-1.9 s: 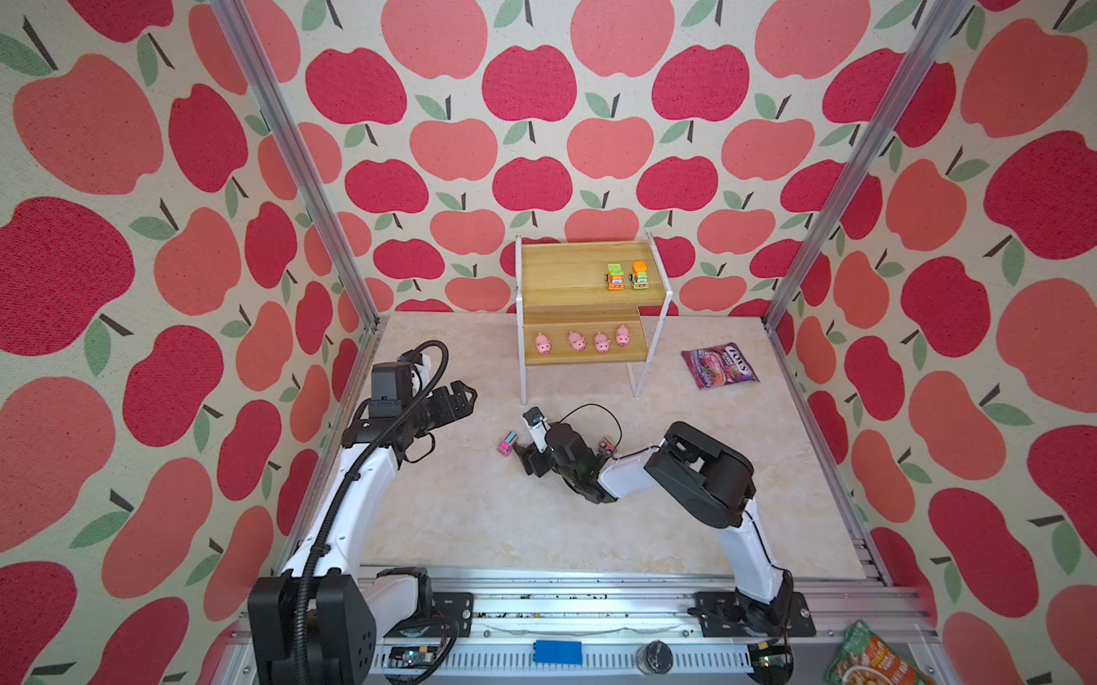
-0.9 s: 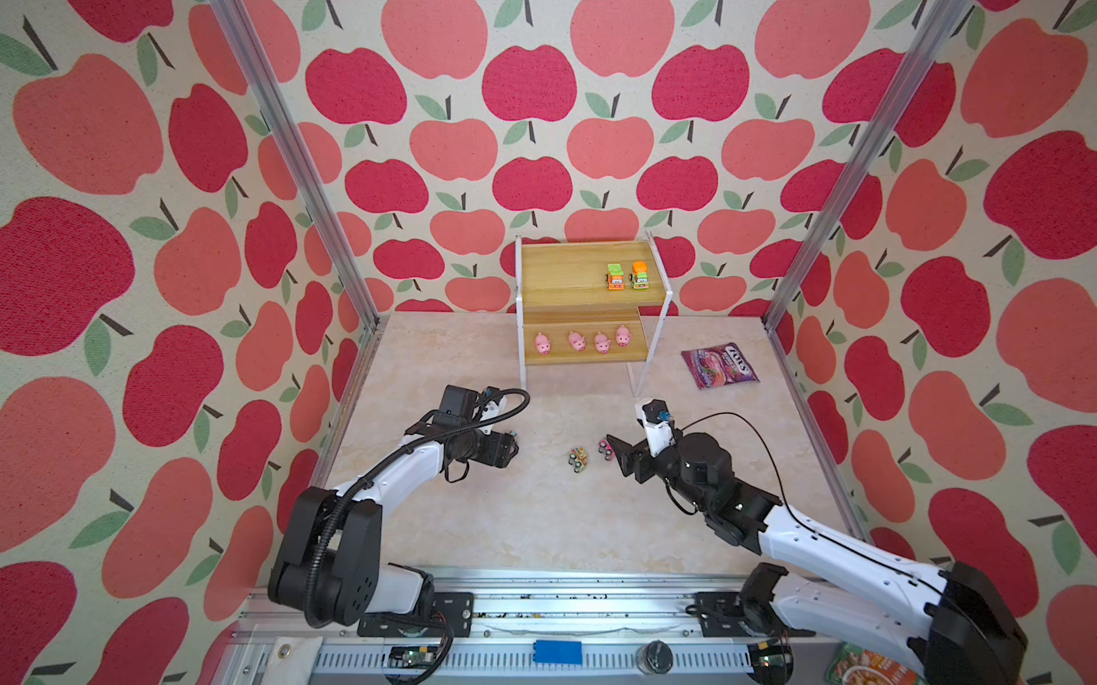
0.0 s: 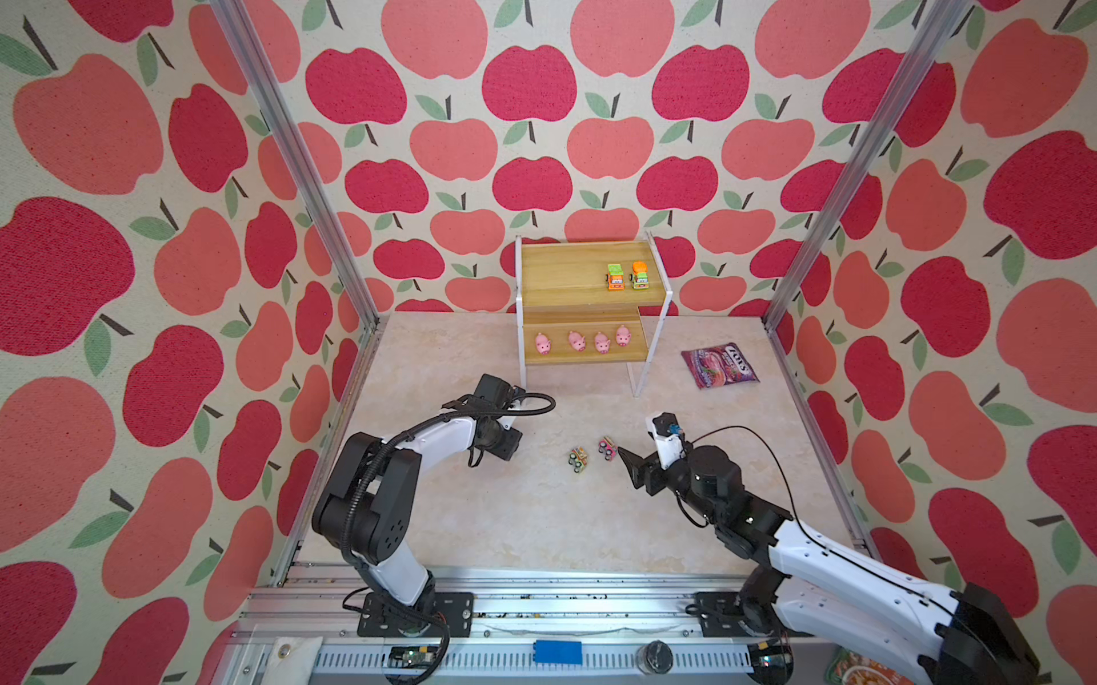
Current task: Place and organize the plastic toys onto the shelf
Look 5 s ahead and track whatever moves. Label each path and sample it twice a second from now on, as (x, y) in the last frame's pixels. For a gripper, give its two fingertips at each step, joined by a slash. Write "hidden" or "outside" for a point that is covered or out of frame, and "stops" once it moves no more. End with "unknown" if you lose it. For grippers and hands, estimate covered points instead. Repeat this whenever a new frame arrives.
left gripper: (514, 449)/(507, 435) (514, 447)/(507, 437) (528, 437)/(519, 426) (554, 373)/(545, 367) (562, 304)/(550, 301) (551, 289)/(537, 286) (547, 285)/(533, 283) (547, 283)/(533, 282) (549, 283)/(532, 281) (557, 278)/(527, 275) (541, 259)/(521, 253)
right gripper: (617, 449)/(627, 450) (622, 449)/(633, 450) (631, 449)/(641, 452) (640, 440)/(651, 443) (643, 436)/(653, 439) (631, 428)/(641, 431) (631, 426)/(641, 430) stops

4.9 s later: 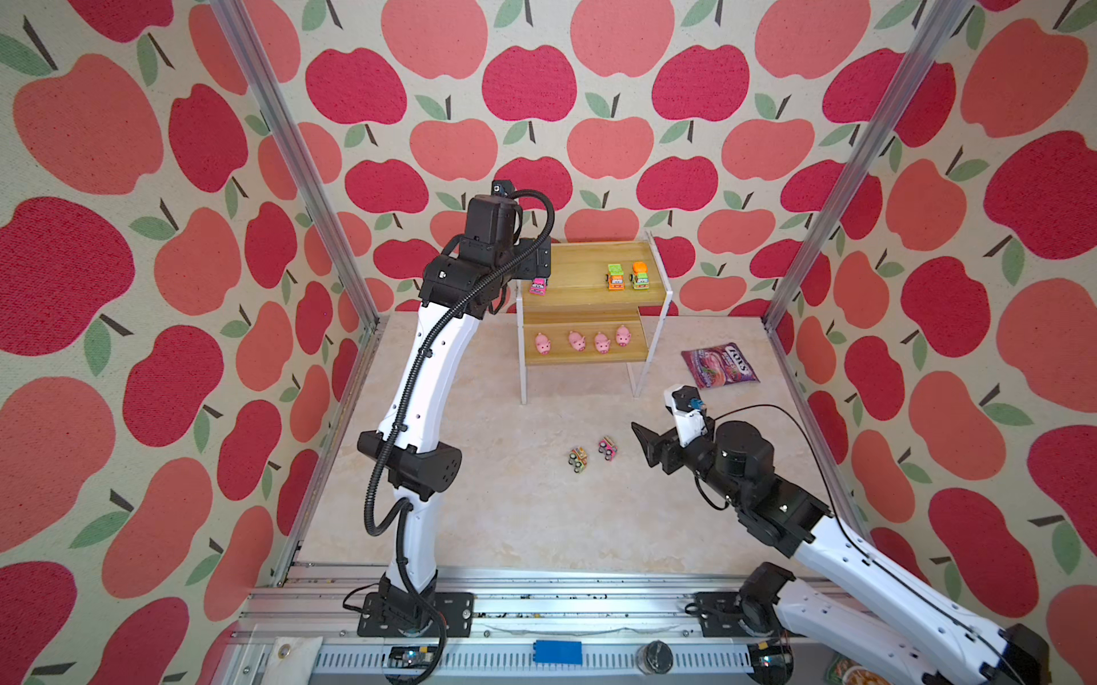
pink and green toy truck: (607, 447) (607, 447) (607, 447) (607, 447) (607, 447) (606, 447) (603, 449) hidden hidden hidden (629, 435)
left gripper: (548, 262)/(524, 259) (511, 245)/(509, 231) (461, 339)/(461, 325) (485, 419)/(489, 409) (512, 428)/(516, 418) (517, 430)/(521, 420) stops
right gripper: (631, 423)/(641, 426) (624, 404)/(636, 408) (607, 428)/(617, 425) (611, 447)/(618, 437) (603, 447)/(610, 435) (594, 449)/(605, 438) (599, 450)/(609, 441) (617, 445)/(626, 437) (623, 443)/(629, 432) stops

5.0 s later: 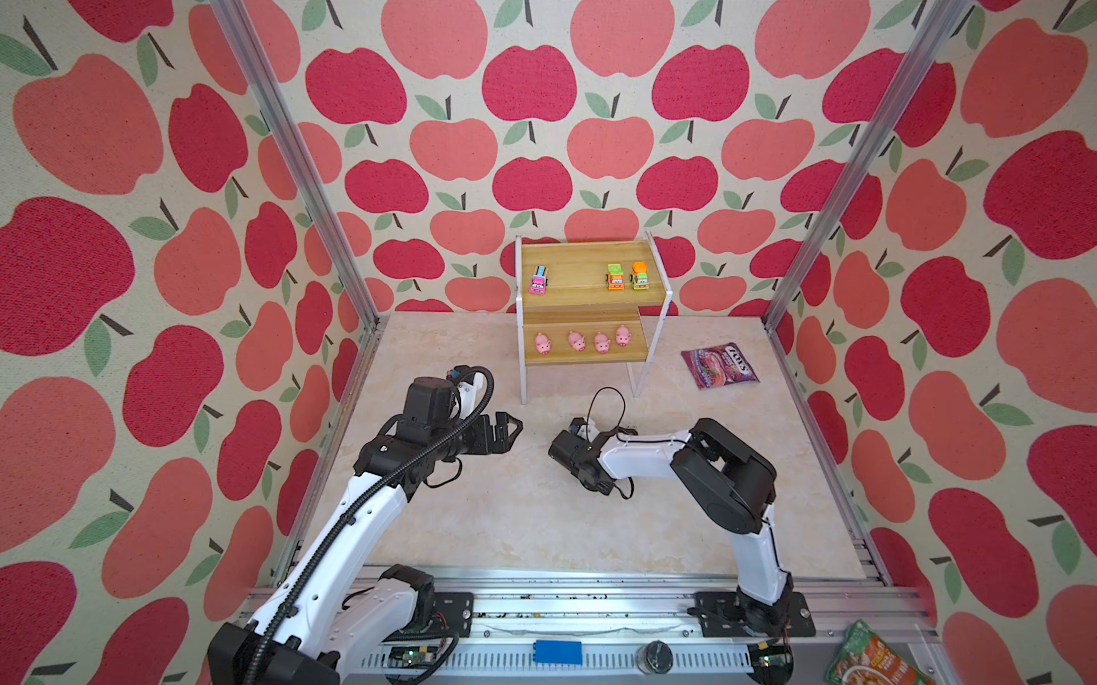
pink and green toy truck: (629, 435) hidden hidden (633, 437) (633, 437) (633, 437) (631, 436) (632, 415) (638, 366) (617, 276) (581, 269)
left gripper: (519, 433)/(523, 423) (521, 433)/(524, 423) (531, 426)/(538, 413) (536, 443)/(545, 430) (535, 442)/(544, 428) (534, 440)/(542, 426) (532, 437)/(541, 425) (530, 435)/(538, 423) (526, 430)/(533, 418) (523, 401)/(530, 387) (523, 411)/(530, 397)
right gripper: (631, 444)/(633, 428) (631, 435)/(636, 416) (617, 445)/(631, 433) (626, 445)/(643, 435) (626, 439)/(643, 432) (626, 437)/(640, 432) (625, 436)/(638, 431) (624, 416)/(639, 411) (627, 370)/(644, 365) (607, 281)/(624, 277) (571, 269)/(588, 267)

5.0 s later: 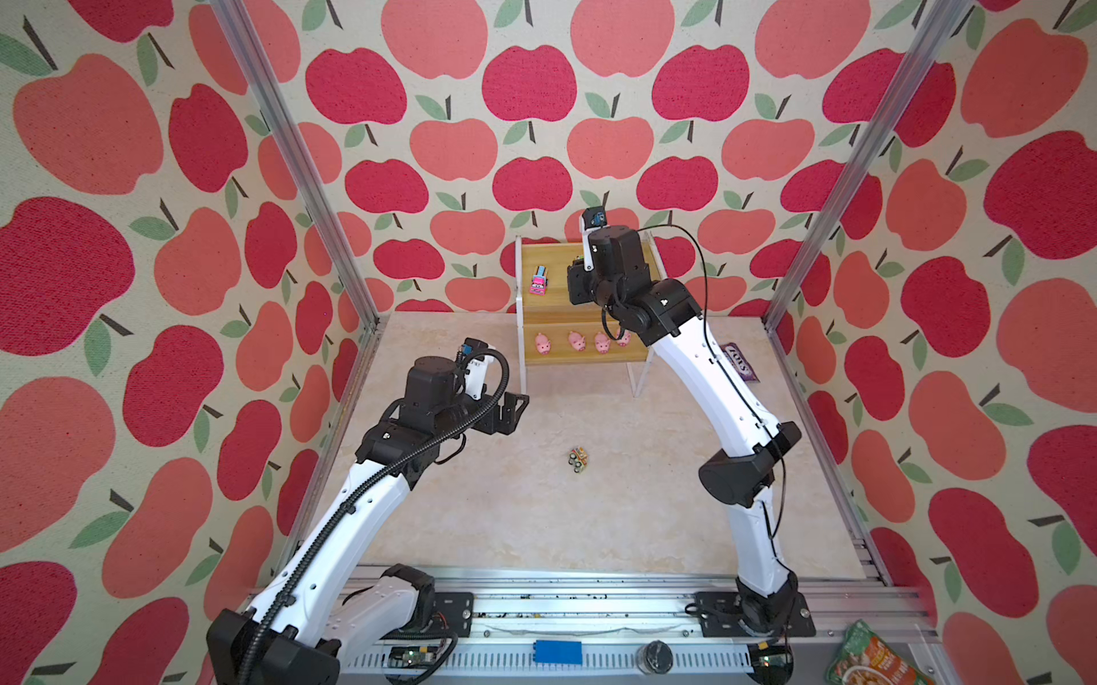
left gripper: (523, 411)/(530, 397) (523, 411)/(530, 399) (524, 411)/(531, 399) (526, 411)/(533, 399) (526, 411)/(533, 397) (526, 411)/(533, 397) (519, 407)/(525, 393) (512, 416)/(517, 405) (521, 432)/(524, 421) stops
right gripper: (571, 269)/(588, 267) (571, 269)/(588, 267) (576, 269)/(593, 267) (578, 271)/(595, 269) (573, 271)/(602, 269) (567, 264)/(598, 262) (596, 302)/(623, 301) (597, 423)/(616, 416) (574, 459)/(590, 449) (567, 464)/(583, 452) (567, 466)/(581, 454)

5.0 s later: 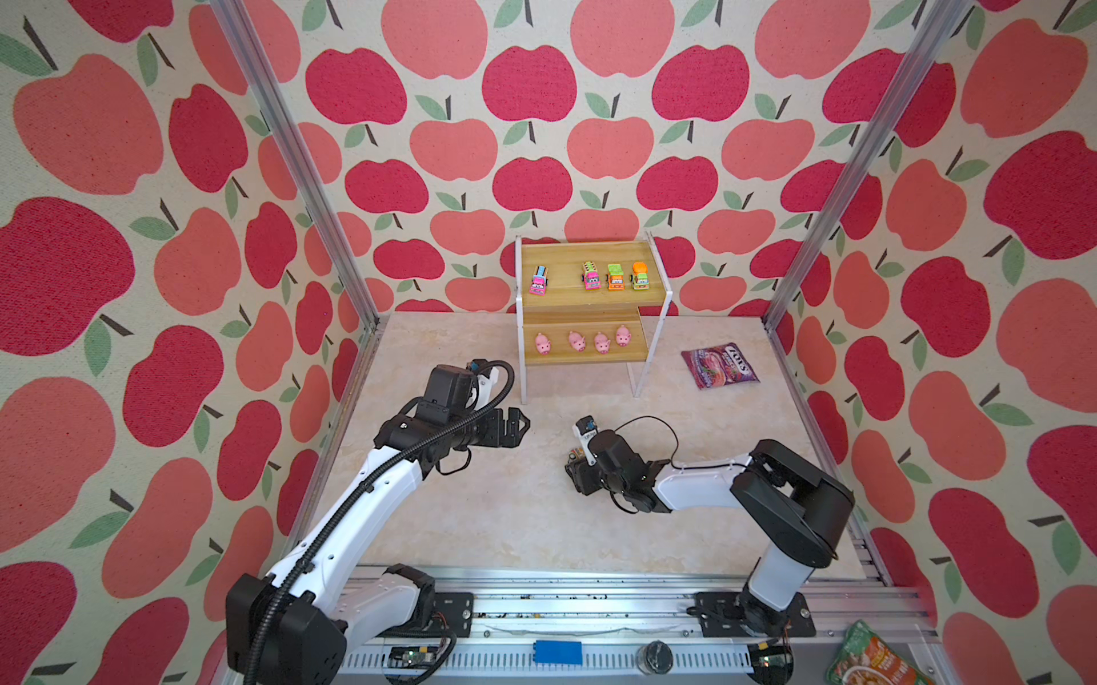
green multicolored toy truck: (576, 459) hidden hidden hidden (598, 444) hidden hidden (602, 449) stops
left gripper: (524, 432)/(530, 421) (526, 428)/(530, 419) (528, 425)/(531, 417) (514, 416)/(518, 408) (507, 413)/(511, 405) (503, 413)/(507, 404) (509, 406)/(513, 396) (522, 419)/(528, 408) (530, 431)/(537, 419) stops
right gripper: (567, 466)/(581, 454) (578, 460)/(590, 450) (589, 455)/(600, 446) (595, 450)/(600, 440) (599, 452)/(603, 437) (593, 452)/(598, 437) (582, 452)/(595, 441) (597, 453)/(613, 445) stops

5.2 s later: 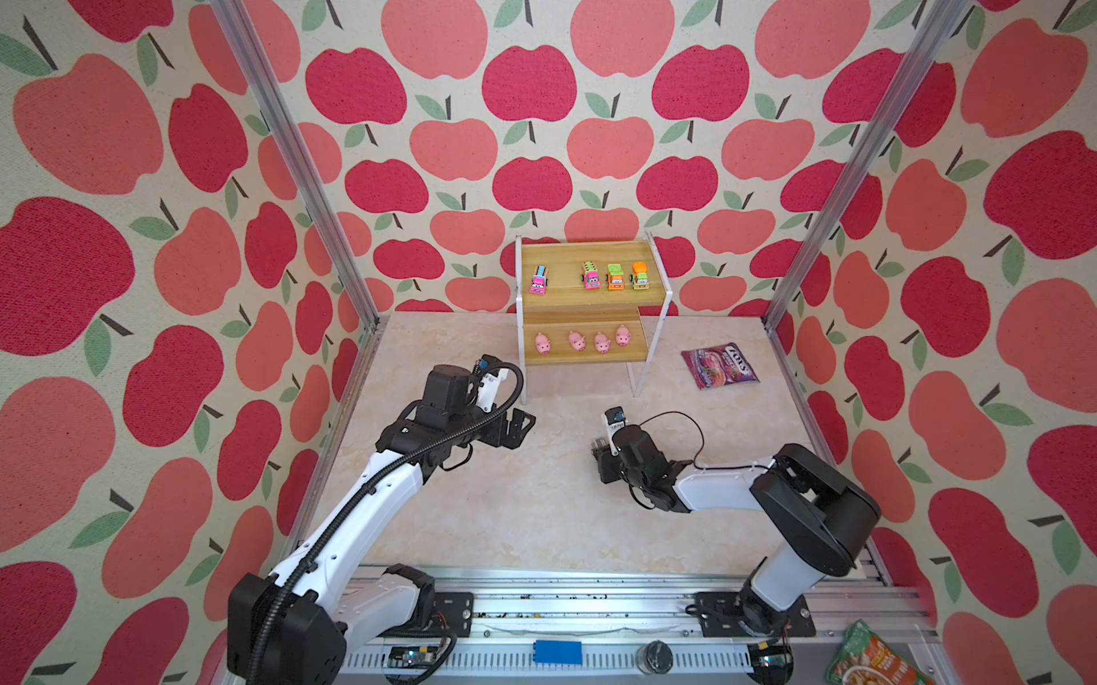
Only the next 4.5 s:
left gripper: (530, 430)/(537, 418) (524, 417)/(530, 405) (519, 402)/(525, 390) (514, 387)/(519, 375) (516, 394)/(524, 382) stops
right gripper: (593, 452)/(609, 445) (575, 405)/(591, 400) (558, 352)/(574, 347) (542, 298)/(557, 295) (547, 277)/(562, 276) (548, 275)/(563, 274) (548, 277)/(563, 275) (547, 280)/(562, 278) (547, 280)/(563, 278) (543, 274)/(569, 272)

